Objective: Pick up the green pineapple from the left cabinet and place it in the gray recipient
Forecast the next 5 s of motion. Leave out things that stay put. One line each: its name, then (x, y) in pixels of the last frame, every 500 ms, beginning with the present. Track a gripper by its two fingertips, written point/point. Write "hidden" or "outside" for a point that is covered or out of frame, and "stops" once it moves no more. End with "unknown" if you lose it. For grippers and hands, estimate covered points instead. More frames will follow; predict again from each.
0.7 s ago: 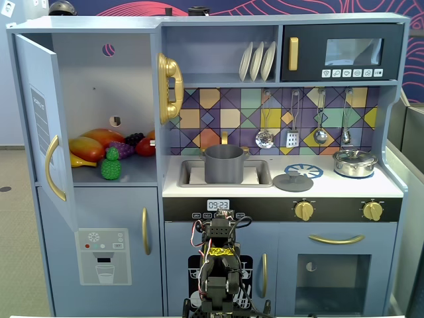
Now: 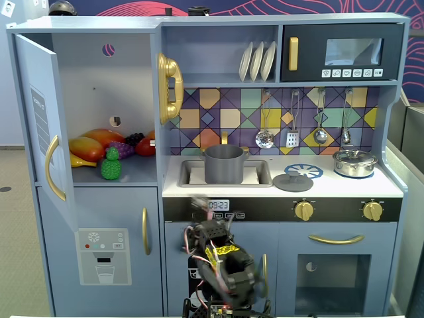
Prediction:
green toy pineapple: (111, 165) (111, 165) (111, 165) (111, 165) (109, 160) (145, 144) (208, 122) hidden hidden hidden (221, 167)
black robot gripper: (198, 221)/(205, 219) (160, 201)/(174, 196) (121, 181)/(143, 173) (100, 173)/(125, 165) (94, 165)/(118, 159) (131, 147)/(154, 142) (198, 125)/(218, 122) (211, 140)/(230, 140) (206, 131)/(235, 133) (212, 168)/(232, 169) (218, 204)/(228, 205)

